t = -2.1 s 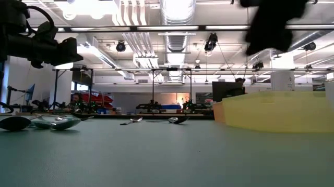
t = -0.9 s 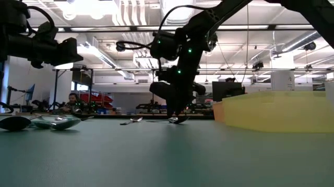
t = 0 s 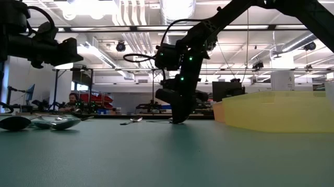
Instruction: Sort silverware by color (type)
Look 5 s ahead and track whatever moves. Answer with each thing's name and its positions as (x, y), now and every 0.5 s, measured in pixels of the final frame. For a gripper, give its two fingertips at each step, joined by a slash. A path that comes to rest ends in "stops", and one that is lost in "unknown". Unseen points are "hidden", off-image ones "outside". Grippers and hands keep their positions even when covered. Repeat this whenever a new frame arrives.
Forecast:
black spoon: (171, 121) (178, 122) (183, 122) (183, 122) (187, 110) (247, 65) (289, 68) hidden hidden hidden hidden
robot's right gripper: (182, 126)/(187, 124) (195, 115)/(200, 113) (182, 117)/(188, 116) (186, 127)/(187, 126) (191, 106)/(191, 106) (249, 67)/(249, 67) (297, 80)/(297, 80) (267, 75)/(269, 78) (203, 82)/(208, 83) (177, 106)/(183, 107) (174, 119)/(179, 119)

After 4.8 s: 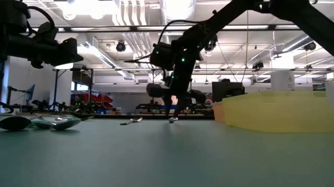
silver spoon: (173, 119) (170, 119) (195, 89) (233, 85) hidden hidden hidden hidden hidden hidden hidden
robot's left gripper: (79, 60)/(82, 59) (79, 60)/(82, 59) (79, 60)/(82, 59) (79, 60)/(82, 59) (79, 60)/(82, 59) (79, 60)/(82, 59) (79, 60)/(82, 59) (79, 59)/(82, 58) (92, 80)/(94, 77) (102, 94)/(105, 92) (126, 112)/(129, 111)
robot's right gripper: (171, 114)/(177, 114) (177, 122)/(180, 122) (191, 94)/(192, 94) (246, 73)/(247, 73) (257, 94)/(259, 93) (240, 84)/(245, 84) (229, 75)/(232, 76) (234, 86)/(238, 86) (230, 86)/(233, 86) (232, 89)/(235, 89) (243, 92)/(246, 91)

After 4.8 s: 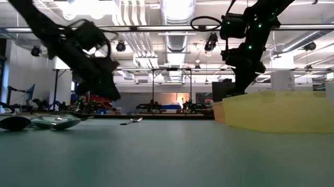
dark fork: (131, 121) (131, 121) (131, 121) (144, 111) (167, 90) (183, 76) (197, 70) (202, 71) (228, 74) (271, 77) (297, 82)
robot's left gripper: (117, 102)/(120, 101) (131, 123)/(134, 122) (126, 135)/(127, 135) (149, 115)/(149, 115) (177, 88)/(177, 88) (187, 73)/(187, 73) (200, 67)/(200, 67) (204, 67)/(204, 67) (212, 66)/(214, 64) (184, 92)/(187, 91) (127, 104)/(129, 104)
robot's right gripper: (238, 91)/(241, 90) (244, 92)/(246, 92) (244, 92)/(246, 92) (240, 91)/(242, 91) (218, 86)/(221, 88) (200, 61)/(202, 67) (198, 57)/(202, 66) (203, 67)/(204, 69) (212, 70)/(213, 70) (262, 56)/(262, 56) (281, 84)/(281, 84)

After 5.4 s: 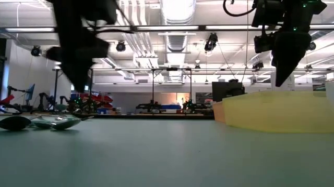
black spoon: (17, 123) (17, 123) (17, 123) (16, 123) (16, 123) (15, 123) (21, 122) (22, 122) (22, 122) (34, 111) (66, 84)
teal-handled spoon: (56, 123) (56, 123) (56, 123) (57, 123) (57, 123) (57, 121) (45, 121) (43, 121) stops
small silver spoon: (43, 124) (43, 124) (43, 124) (41, 125) (41, 125) (42, 125) (53, 124) stops
dark metal spoon: hidden hidden hidden hidden hidden hidden (10, 125) (10, 125) (10, 125) (21, 118) (46, 99)
robot's left gripper: (77, 93)/(79, 94) (21, 114)/(26, 115) (30, 119)/(35, 119) (30, 110)/(35, 111) (8, 124)/(14, 125) outside/(2, 127) (7, 123)/(13, 124) (22, 119)/(28, 119) (18, 128)/(25, 128) (27, 129)/(28, 129) (89, 76)/(89, 76)
robot's right gripper: (279, 83)/(278, 84) (270, 81)/(270, 83) (270, 81)/(270, 83) (270, 81)/(270, 83) (270, 81)/(270, 83) (270, 80)/(269, 83) (268, 80)/(267, 82) (267, 80)/(267, 82) (267, 80)/(267, 82) (266, 80)/(266, 82) (243, 63)/(245, 69)

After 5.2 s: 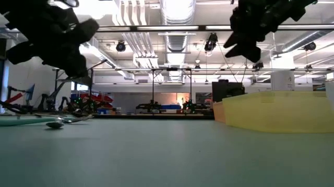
black spoon: (79, 73) (85, 78) (100, 60) (138, 58) (163, 50) (170, 46) (192, 56) (224, 70) (254, 83) (284, 95) (295, 99)
dark metal spoon: (56, 91) (28, 123) (12, 124) stops
robot's left gripper: (84, 77)/(84, 77) (88, 80)/(88, 80) (105, 62)/(105, 62) (139, 56)/(139, 56) (167, 53)/(167, 53) (175, 48)/(175, 48) (180, 39)/(182, 38) (156, 43)/(159, 43) (106, 65)/(109, 66) (42, 76)/(43, 78) (35, 109)/(37, 110)
robot's right gripper: (224, 47)/(226, 55) (219, 72)/(222, 78) (188, 40)/(189, 50) (172, 34)/(173, 45) (172, 38)/(172, 47) (171, 40)/(172, 46) (180, 48)/(180, 48) (247, 55)/(247, 56) (280, 80)/(280, 80) (283, 78)/(282, 81) (290, 78)/(288, 83)

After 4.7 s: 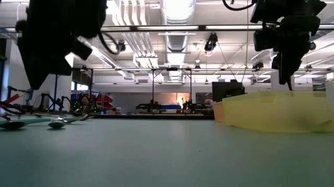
black spoon: (292, 99) (297, 99) (300, 100) hidden hidden hidden hidden hidden hidden hidden hidden
teal-handled spoon: (41, 121) (42, 121) (45, 121) (48, 121) (63, 109) (102, 80) (141, 51) (161, 46) (177, 46) (207, 39) (257, 21)
small silver spoon: (57, 124) (58, 124) (61, 124) (64, 124) stops
robot's left gripper: (32, 87)/(33, 89) (30, 116)/(32, 117) (37, 120)/(39, 121) (39, 126)/(43, 129) (60, 117)/(62, 118) (88, 89)/(90, 90) (144, 58)/(146, 57) (171, 46)/(173, 44) (184, 40)/(186, 38) (184, 41)/(187, 38) (184, 42)/(191, 33)
robot's right gripper: (284, 77)/(282, 82) (297, 80)/(295, 85) (278, 48)/(278, 55) (261, 12)/(260, 22) (262, 35)/(263, 40) (266, 61)/(268, 63) (206, 41)/(207, 50) (191, 48)/(192, 60) (182, 50)/(184, 62) (183, 54)/(183, 57) (203, 51)/(203, 53)

